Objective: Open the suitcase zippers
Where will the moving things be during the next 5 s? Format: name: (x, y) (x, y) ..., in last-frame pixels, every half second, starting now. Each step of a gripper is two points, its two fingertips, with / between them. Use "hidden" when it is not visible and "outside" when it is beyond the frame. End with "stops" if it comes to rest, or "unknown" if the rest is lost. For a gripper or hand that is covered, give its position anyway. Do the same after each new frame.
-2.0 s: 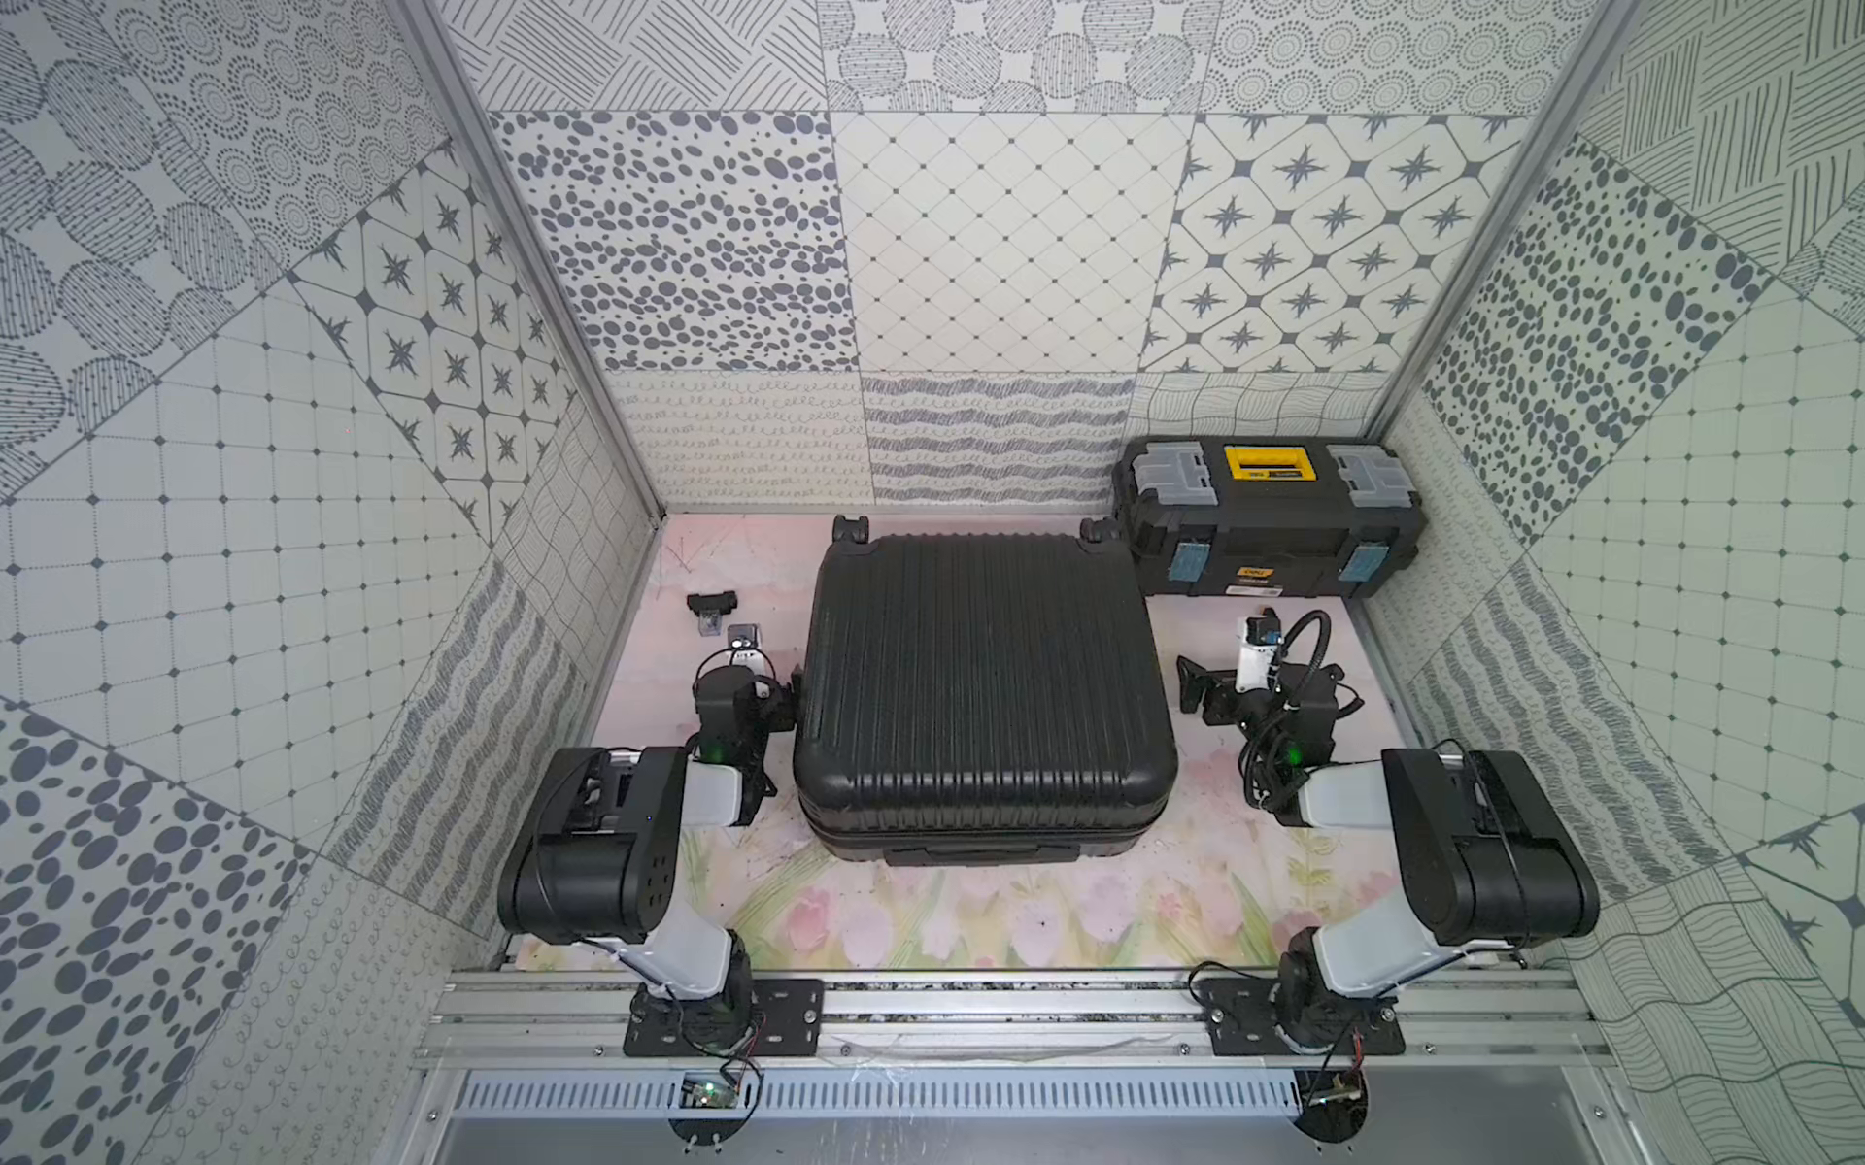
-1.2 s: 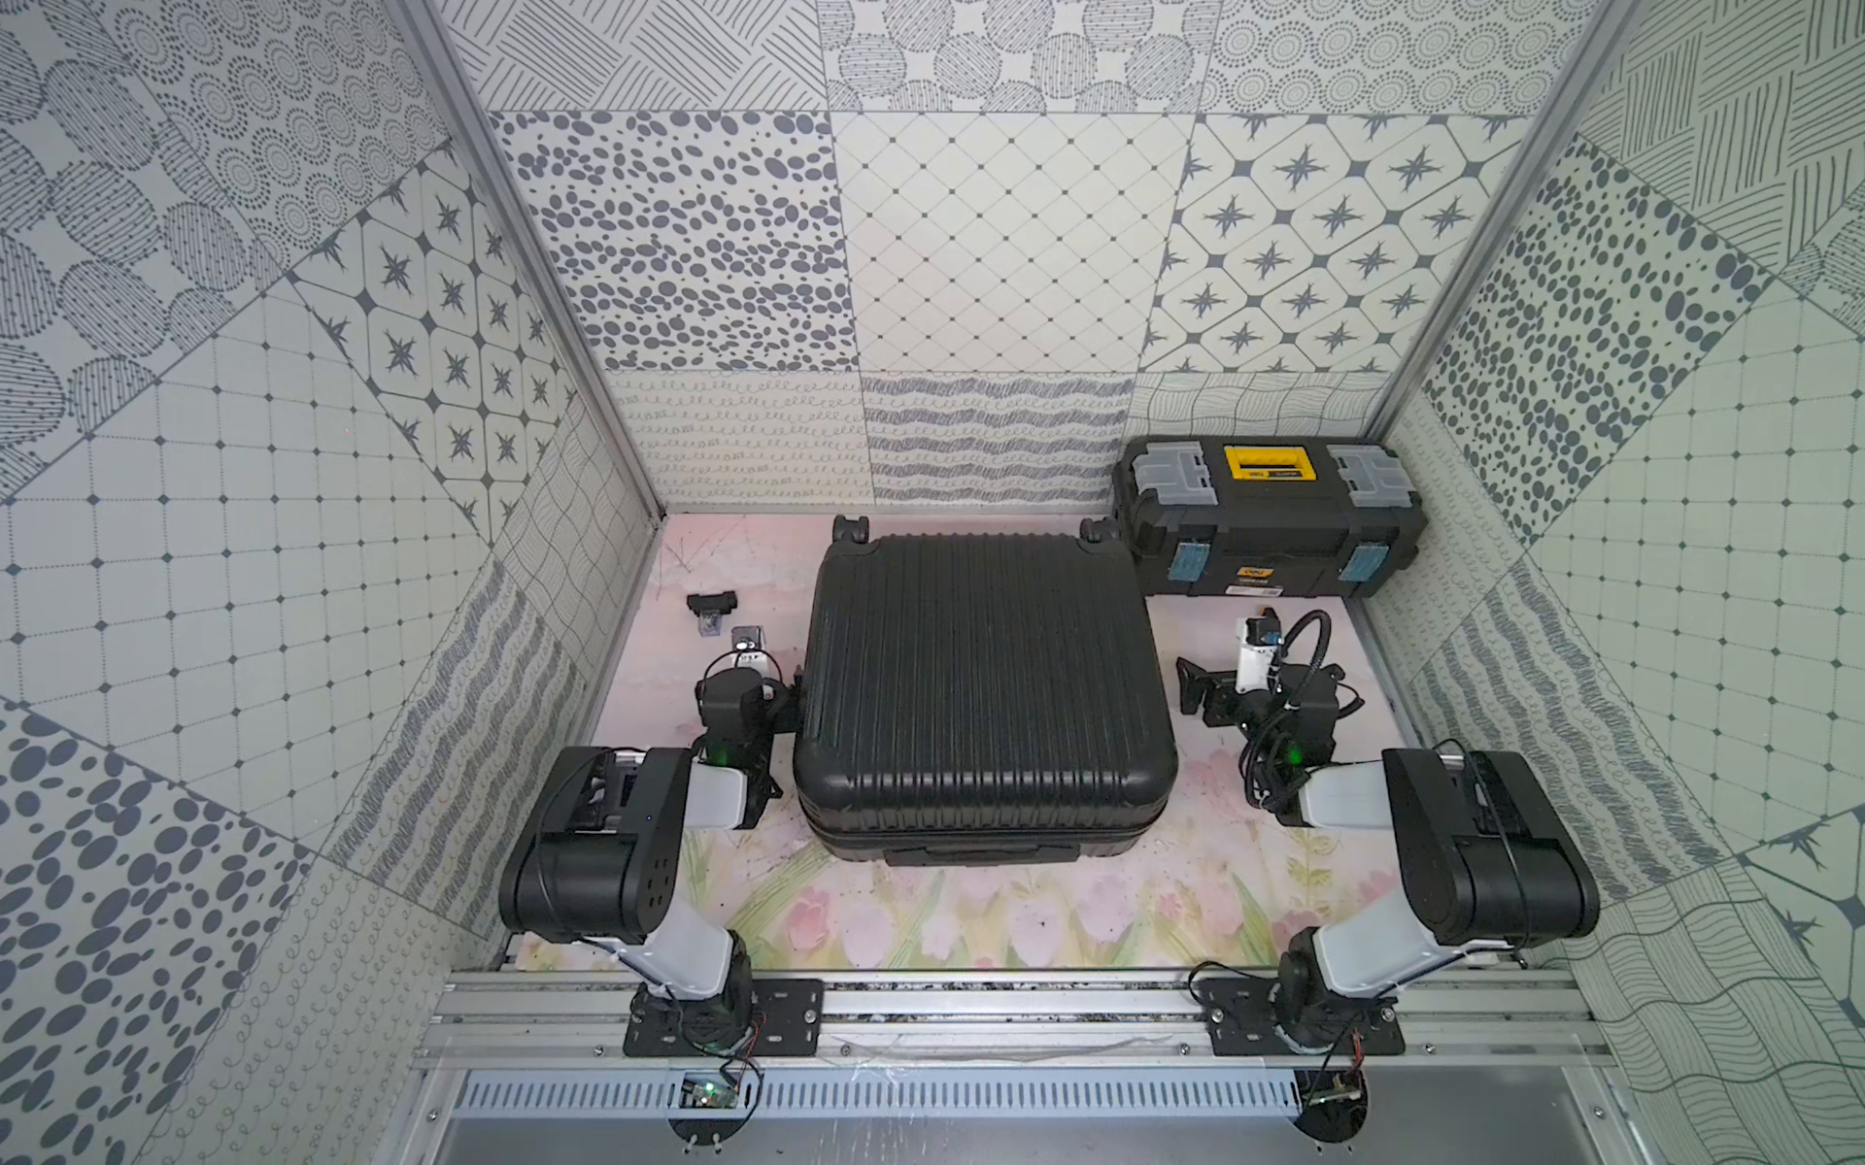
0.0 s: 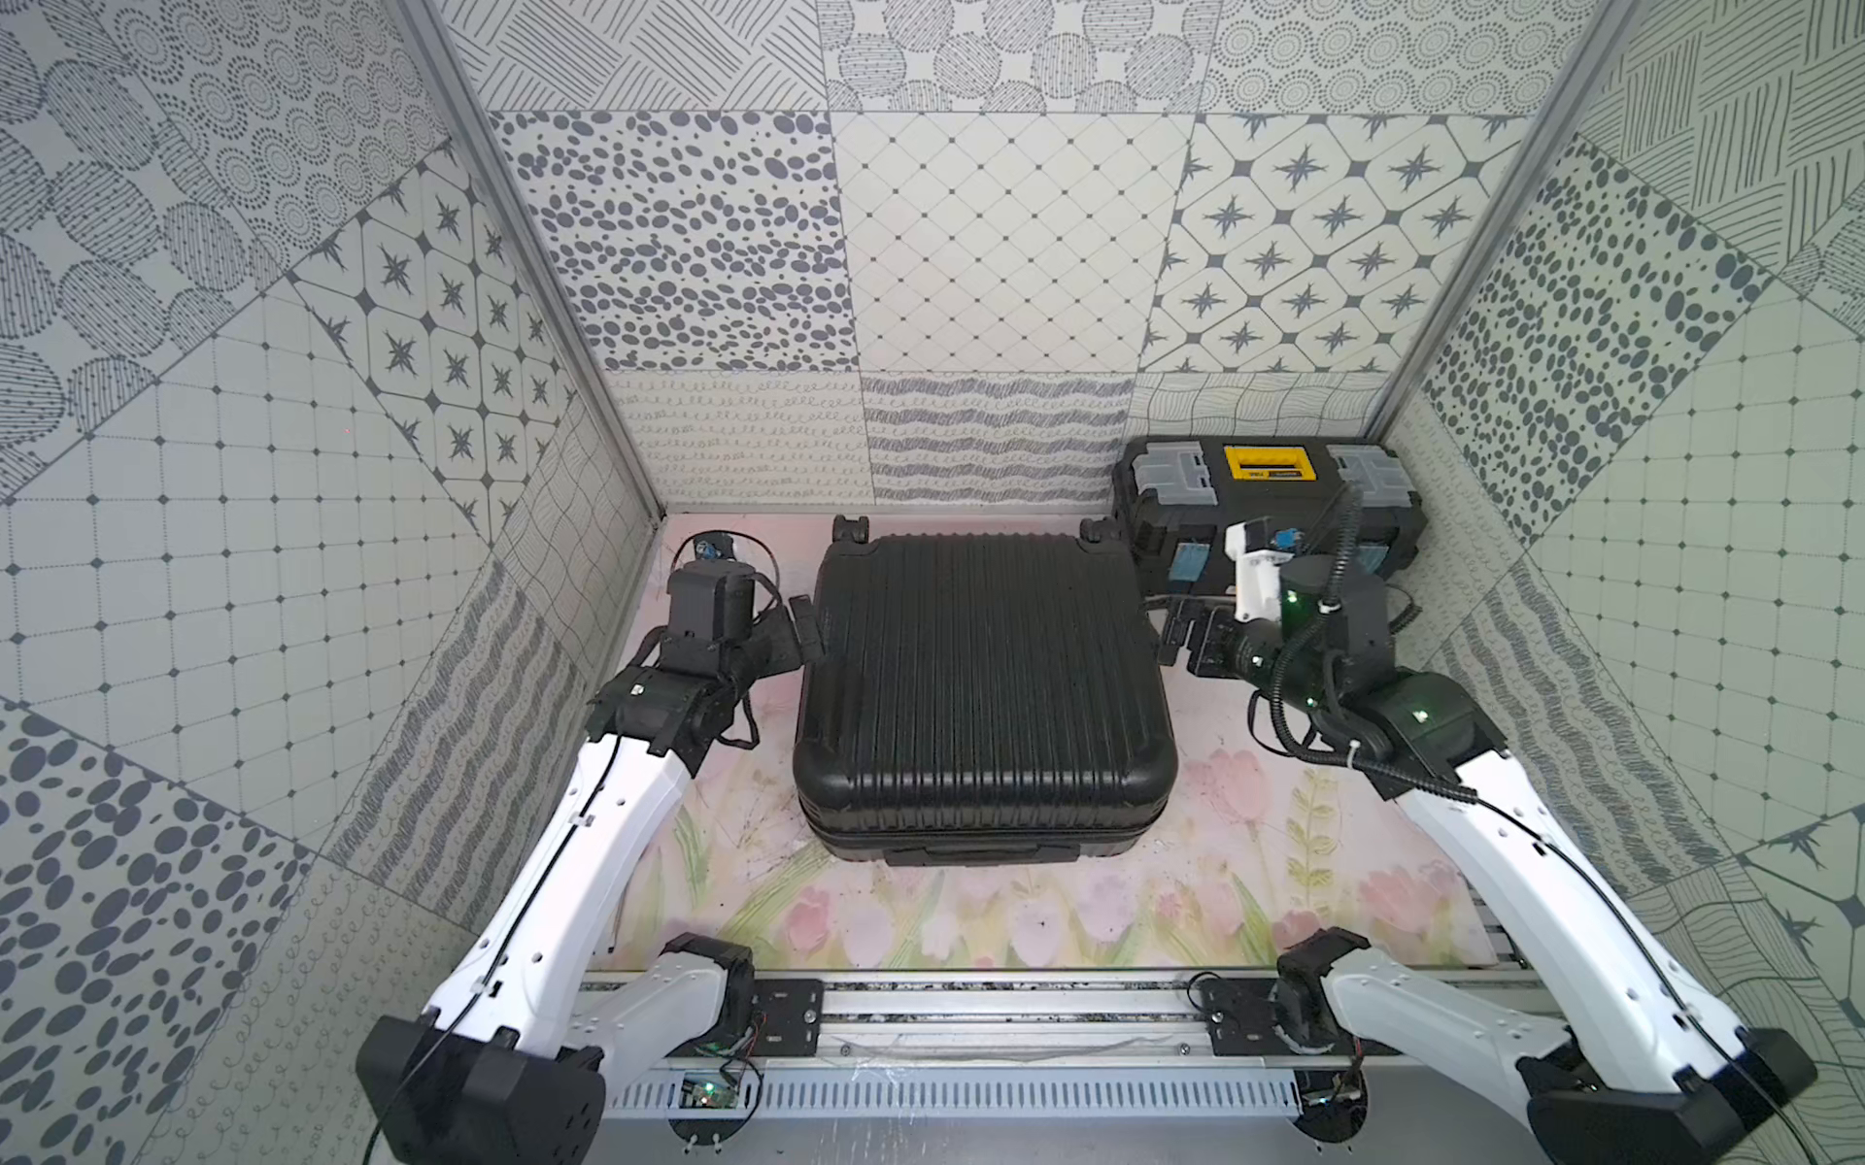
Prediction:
black ribbed suitcase: (982, 687) (999, 687) (1008, 699) (988, 722) (988, 722) (942, 682) (908, 624) (906, 620) (913, 620) (935, 622) (976, 629)
robot's left gripper: (731, 631)/(810, 613) (813, 665)/(868, 637) (856, 749)/(909, 728) (810, 681)/(890, 666) (836, 592)/(908, 584) (831, 580)/(900, 571) (831, 639)/(896, 623) (755, 532)/(822, 504) (779, 539)/(825, 504) (809, 598)/(845, 556) (831, 664)/(874, 625)
robot's right gripper: (1140, 608)/(1209, 615) (1095, 605)/(1153, 622) (1047, 546)/(1100, 556) (1108, 590)/(1173, 597) (1106, 744)/(1157, 769) (1052, 682)/(1108, 721) (1079, 545)/(1128, 575) (1051, 632)/(1102, 648) (1017, 630)/(1064, 651) (1031, 535)/(1076, 568) (1015, 505)/(1079, 513)

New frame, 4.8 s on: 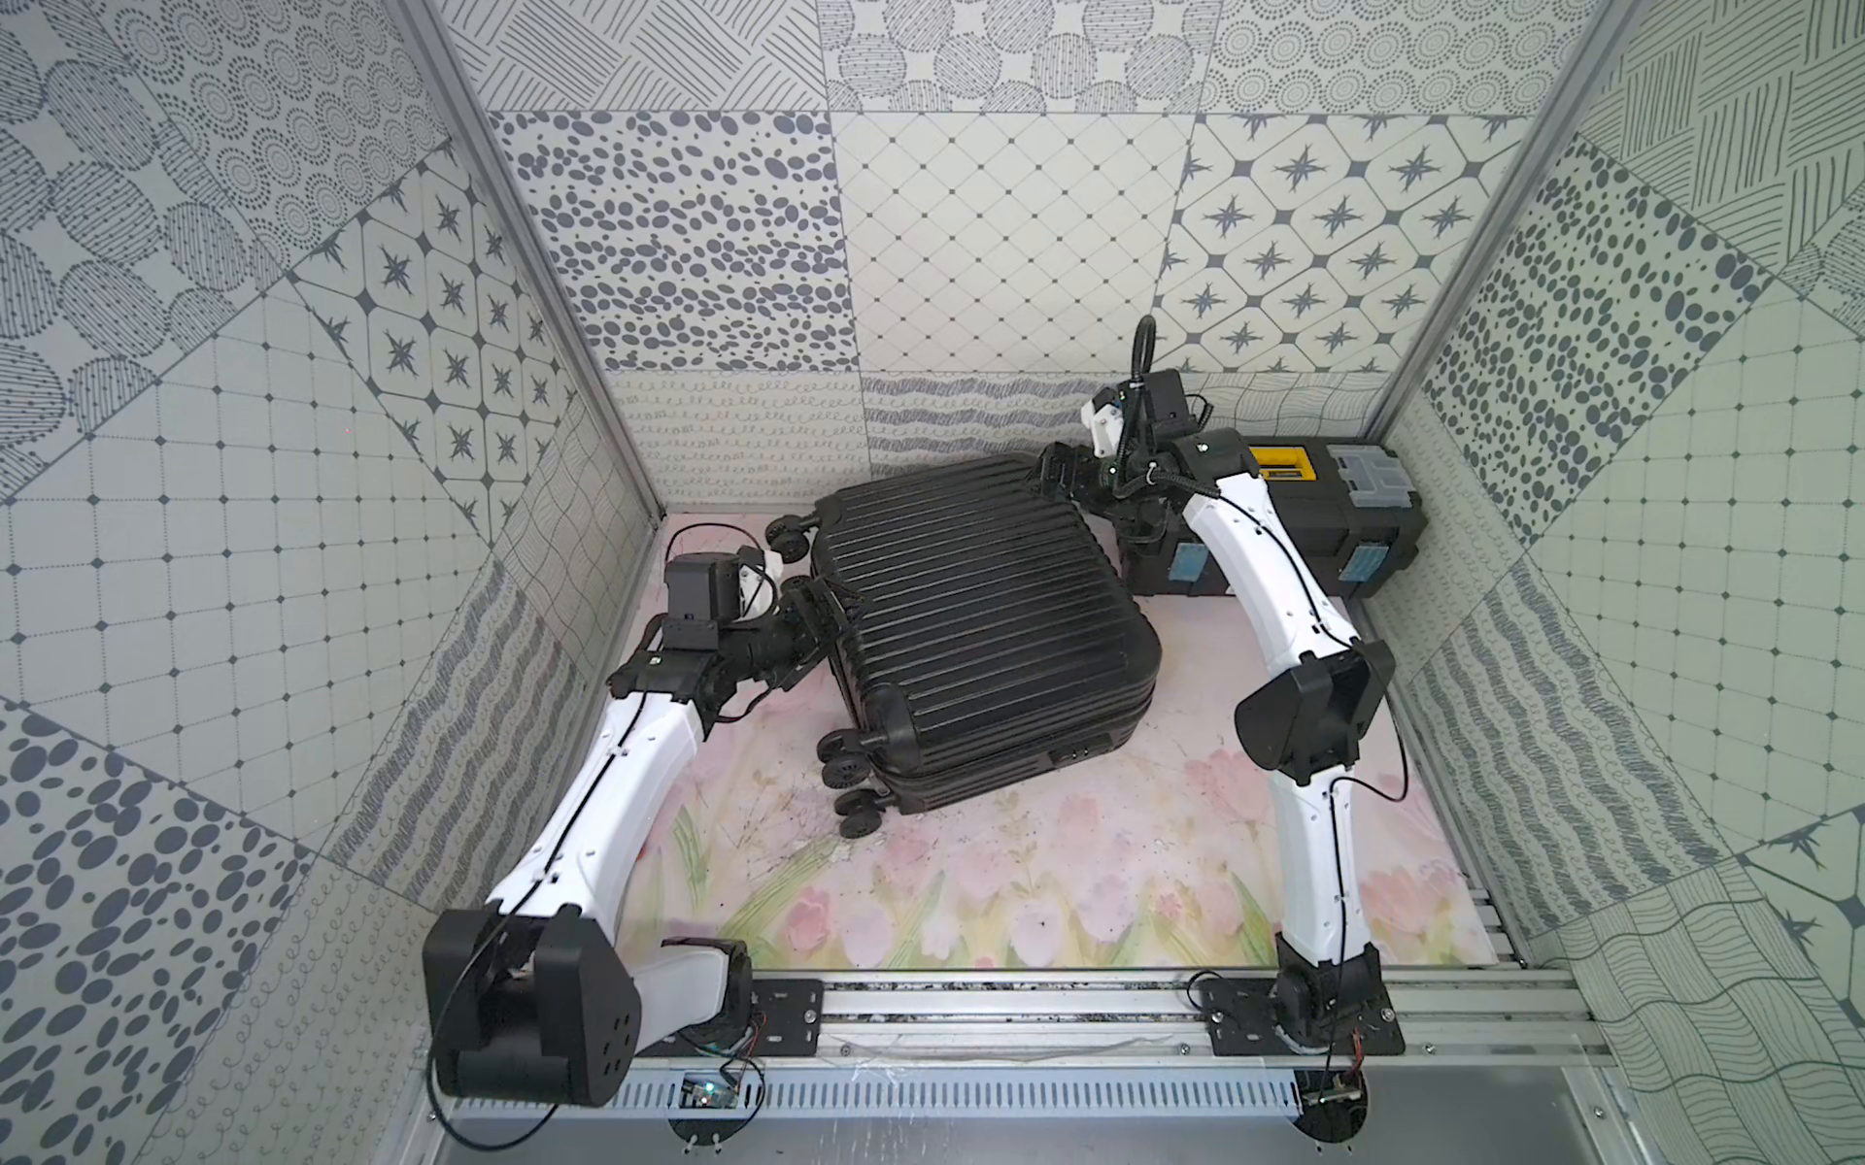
black ribbed suitcase: (976, 629) (976, 629) (991, 632) (993, 630) (997, 627) (1010, 612) stops
robot's left gripper: (830, 644)/(871, 603) (869, 717)/(919, 690) (948, 764)/(1009, 772) (889, 769)/(933, 795) (913, 796)/(949, 828) (962, 731)/(999, 762) (987, 755)/(1018, 790) (980, 748)/(1006, 771) (994, 754)/(995, 756) stops
robot's right gripper: (1021, 483)/(1076, 502) (1072, 606)/(1132, 606) (1075, 665)/(1129, 655) (1099, 669)/(1147, 639) (1077, 673)/(1116, 641) (1104, 685)/(1147, 655) (1117, 704)/(1163, 671) (1118, 706)/(1163, 674) (1107, 710)/(1148, 680) (1063, 695)/(1100, 674) (1057, 651)/(1058, 651)

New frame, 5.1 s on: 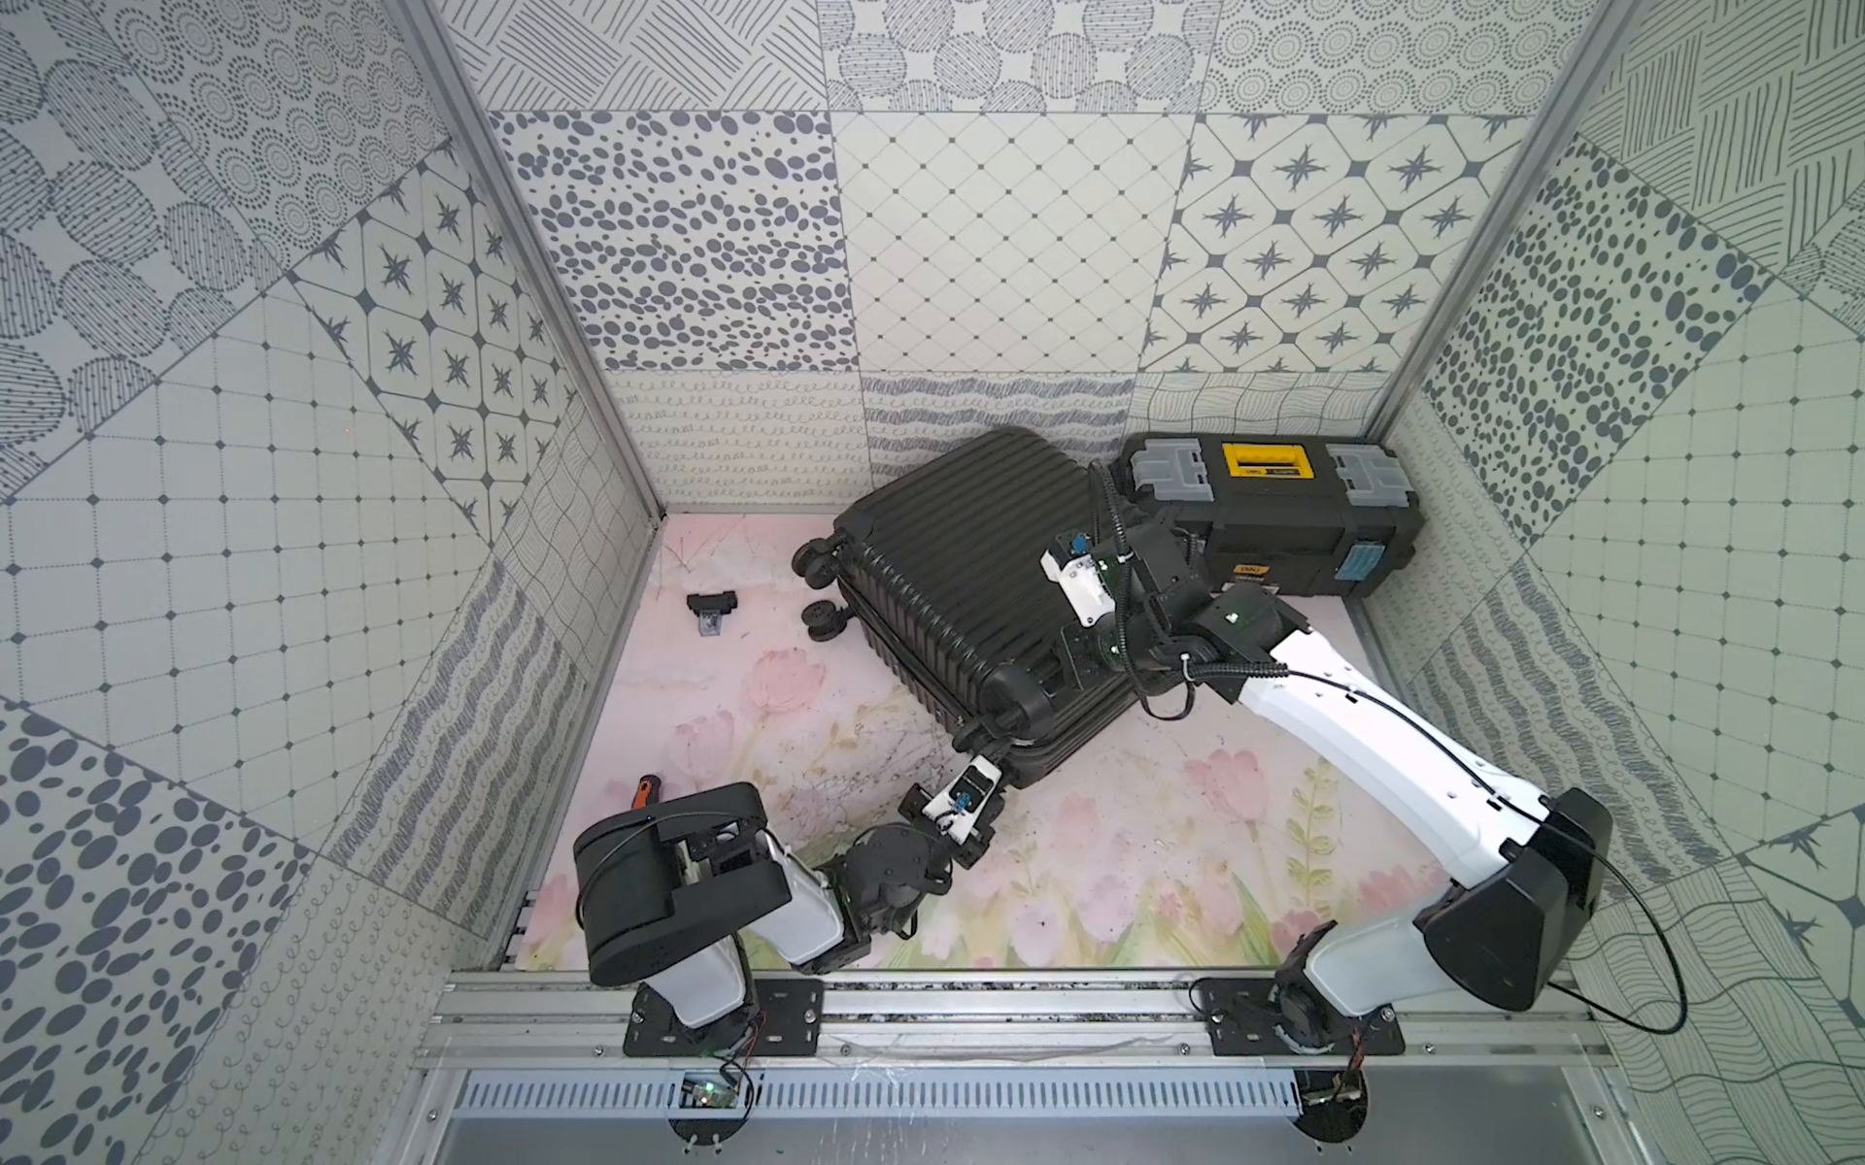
robot's left gripper: (990, 767)/(991, 768) (1012, 774)/(1013, 776) (1075, 753)/(1076, 754) (1059, 735)/(1087, 764) (936, 674)/(1001, 725) (943, 718)/(980, 755) (971, 729)/(994, 752) (981, 728)/(1006, 747) (983, 728)/(1008, 745) (970, 737)/(995, 755) (939, 765)/(963, 785)
robot's right gripper: (1052, 649)/(1054, 649) (1050, 653)/(1051, 653) (1031, 655)/(1032, 655) (1050, 662)/(1081, 650) (1087, 745)/(1115, 724) (1050, 779)/(1075, 754) (999, 789)/(1031, 763) (1012, 764)/(1049, 750) (1029, 759)/(1032, 758) (1050, 750)/(1051, 750) (1054, 762)/(1070, 752)

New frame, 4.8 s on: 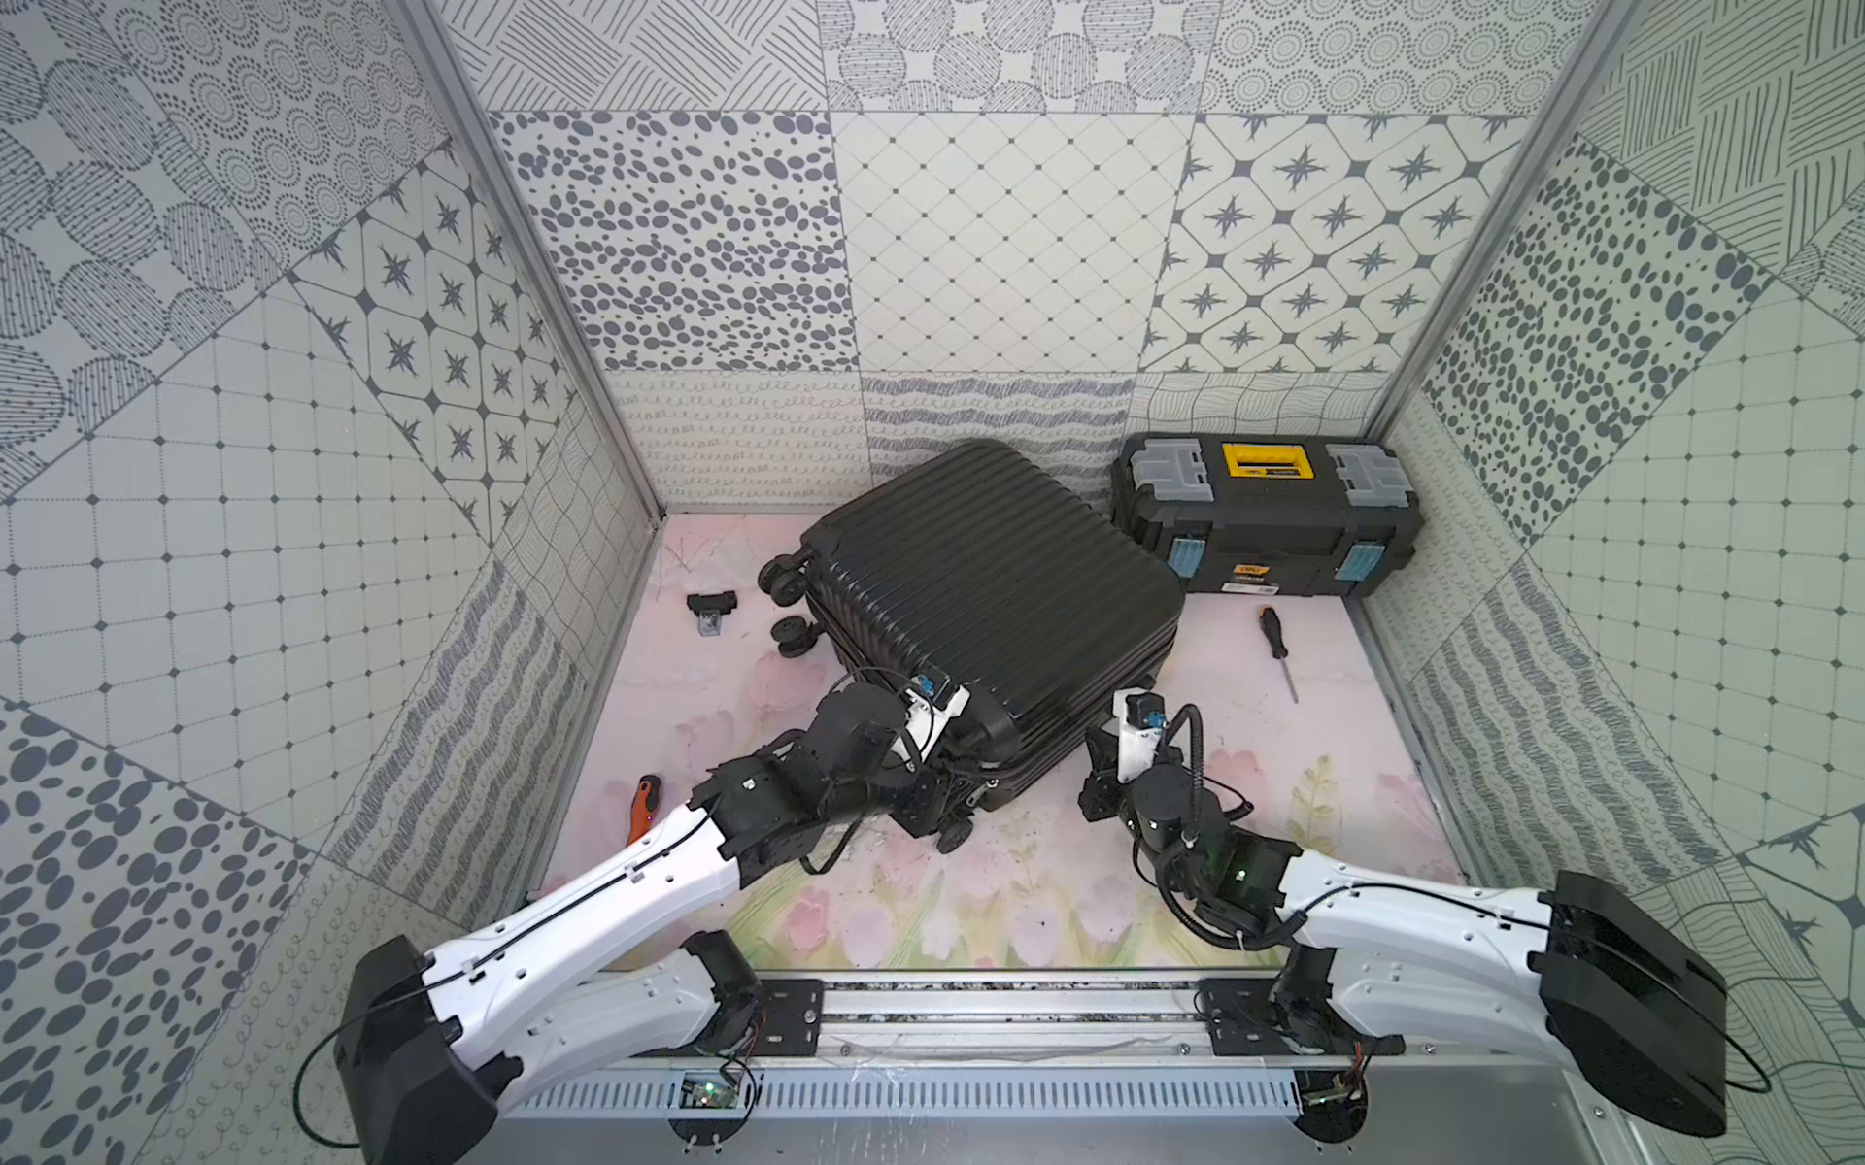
black ribbed suitcase: (985, 620) (988, 623) (991, 626) (987, 622) (983, 618) (967, 629) (952, 646) (939, 663) (951, 682) (939, 665) (928, 646)
robot's left gripper: (948, 755)/(973, 775) (948, 769)/(973, 788) (990, 773)/(1017, 790) (997, 761)/(1026, 777) (993, 750)/(1022, 766) (969, 773)/(997, 790) (947, 793)/(974, 812) (876, 762)/(925, 786) (739, 710)/(760, 702) (757, 570)/(791, 555) (851, 492)/(900, 489)
robot's right gripper: (1087, 731)/(1088, 731) (1008, 821)/(1027, 798) (1006, 812)/(1029, 792) (1030, 781)/(1036, 779) (1042, 769)/(1044, 769) (1095, 733)/(1096, 732) (1106, 681)/(1108, 681) (1150, 677)/(1151, 677) (1160, 720)/(1161, 720) (1113, 784)/(1114, 784) (1056, 815)/(1057, 815)

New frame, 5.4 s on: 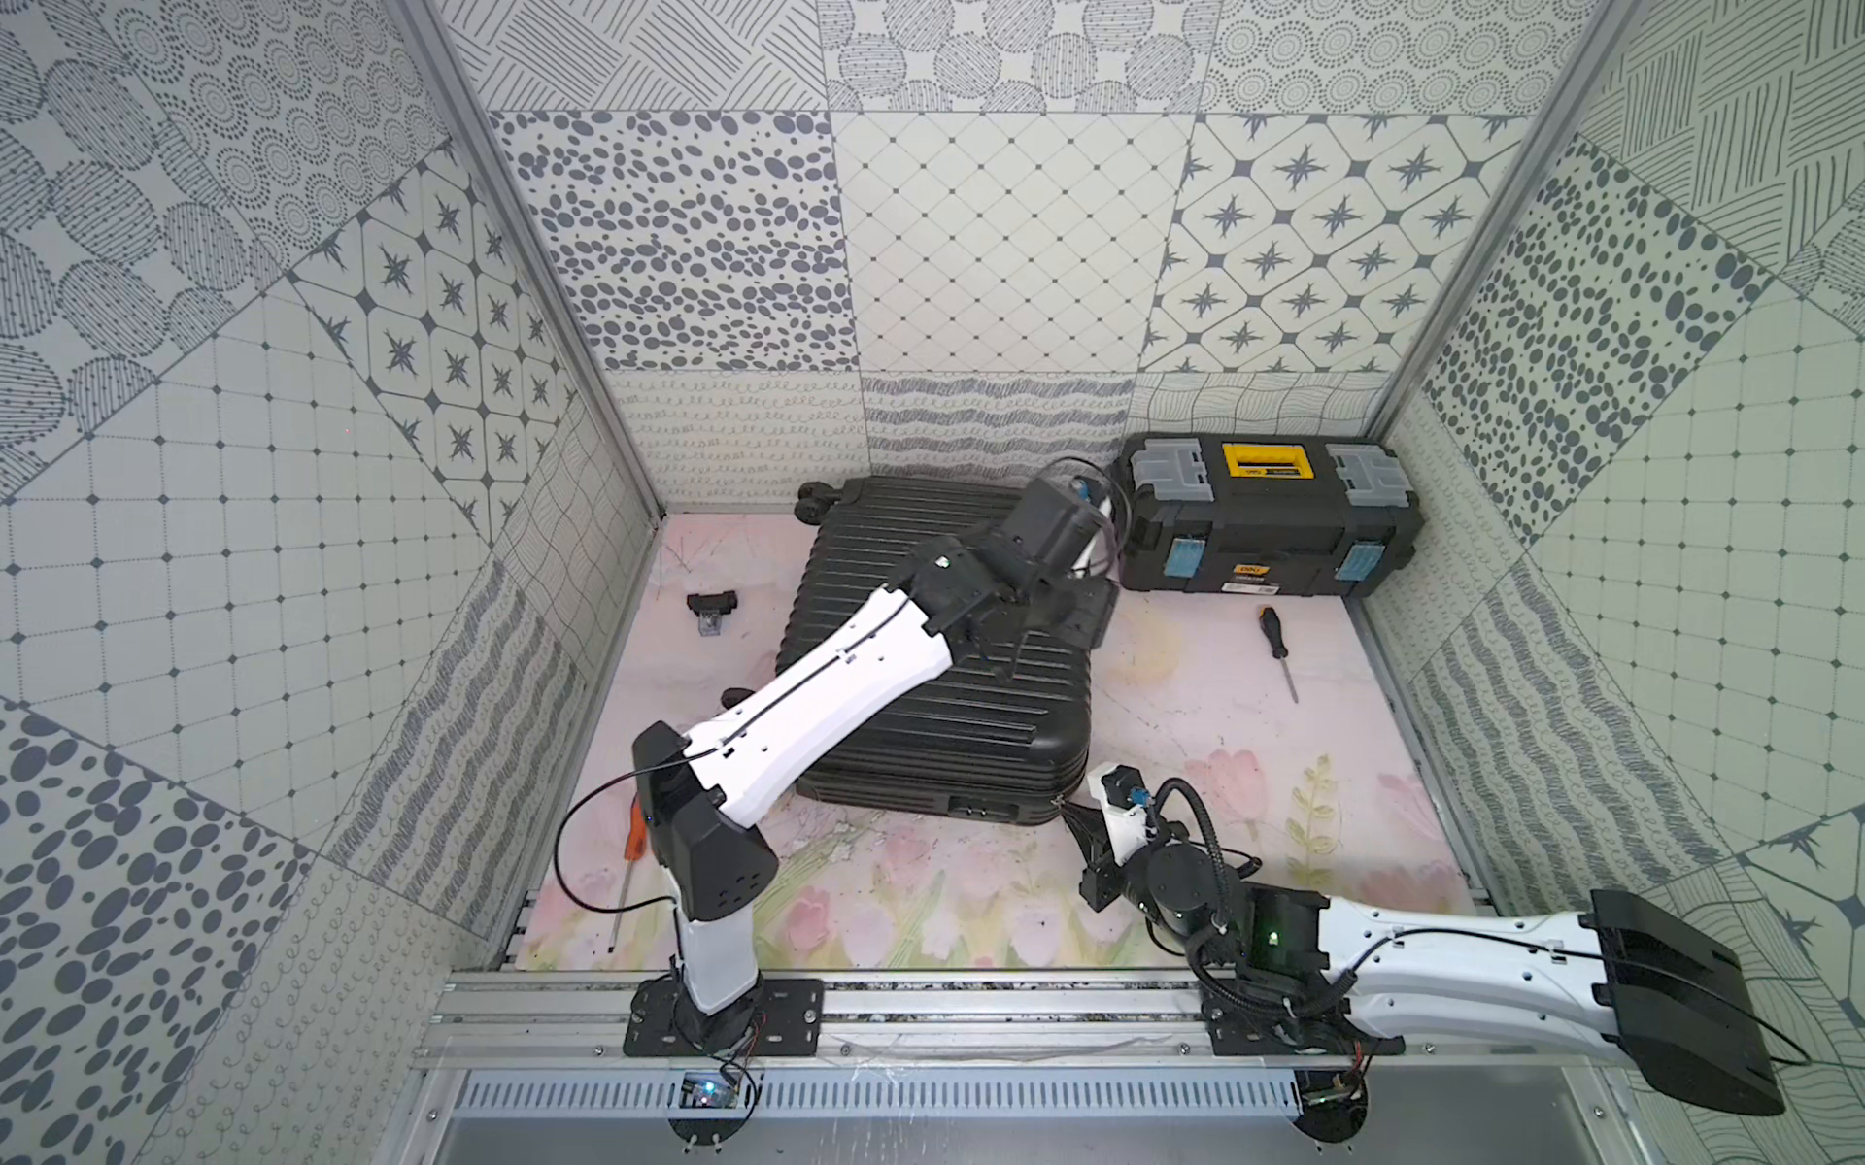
robot's left gripper: (1056, 584)/(1110, 605) (1091, 679)/(1140, 713) (1088, 690)/(1136, 721) (1067, 700)/(1115, 728) (999, 753)/(1049, 786) (782, 657)/(848, 653) (722, 554)/(774, 537) (837, 520)/(881, 512) (965, 629)/(1021, 637) (972, 724)/(1031, 733) (960, 727)/(1020, 734)
robot's right gripper: (1063, 808)/(1064, 807) (1079, 802)/(1079, 801) (1095, 784)/(1097, 784) (1091, 750)/(1092, 750) (1083, 714)/(1083, 713) (1067, 731)/(1068, 730) (1021, 775)/(1022, 774) (988, 809)/(989, 808) (992, 800)/(993, 799) (996, 788)/(996, 787) (1013, 762)/(1013, 761)

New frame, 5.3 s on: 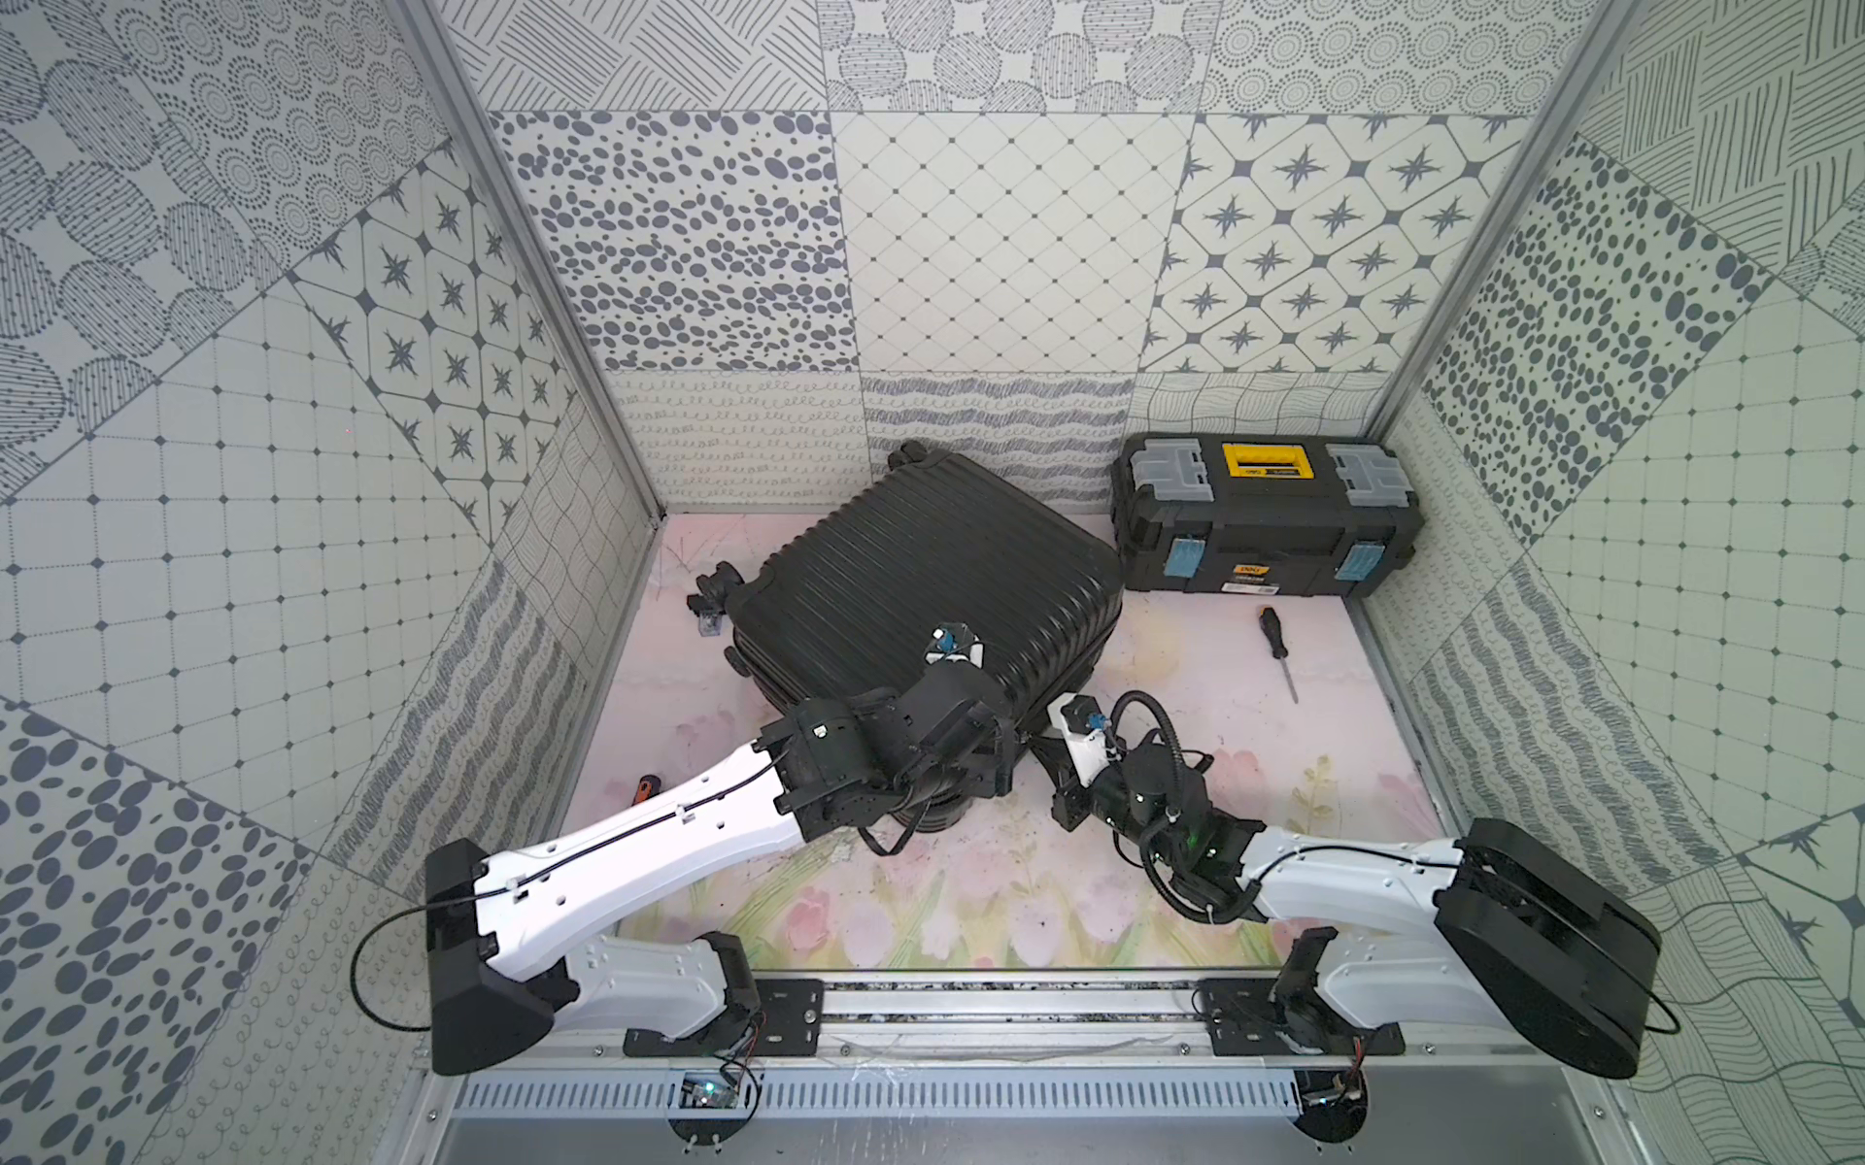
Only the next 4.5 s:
robot's left gripper: (951, 737)/(1010, 744) (945, 750)/(1003, 759) (907, 776)/(964, 788) (1001, 779)/(1055, 818) (1054, 755)/(1101, 793) (1053, 735)/(1094, 775) (1050, 726)/(1088, 769) (1042, 736)/(1065, 763) (1011, 751)/(1013, 755) (955, 812)/(956, 817)
robot's right gripper: (1031, 742)/(1032, 741) (1064, 709)/(1065, 708) (1118, 633)/(1119, 633) (1108, 642)/(1109, 642) (1111, 642)/(1112, 641) (1118, 642)/(1119, 642) (1124, 641)/(1125, 640) (1126, 632)/(1126, 632) (1102, 677)/(1103, 677) (1110, 734)/(1112, 733)

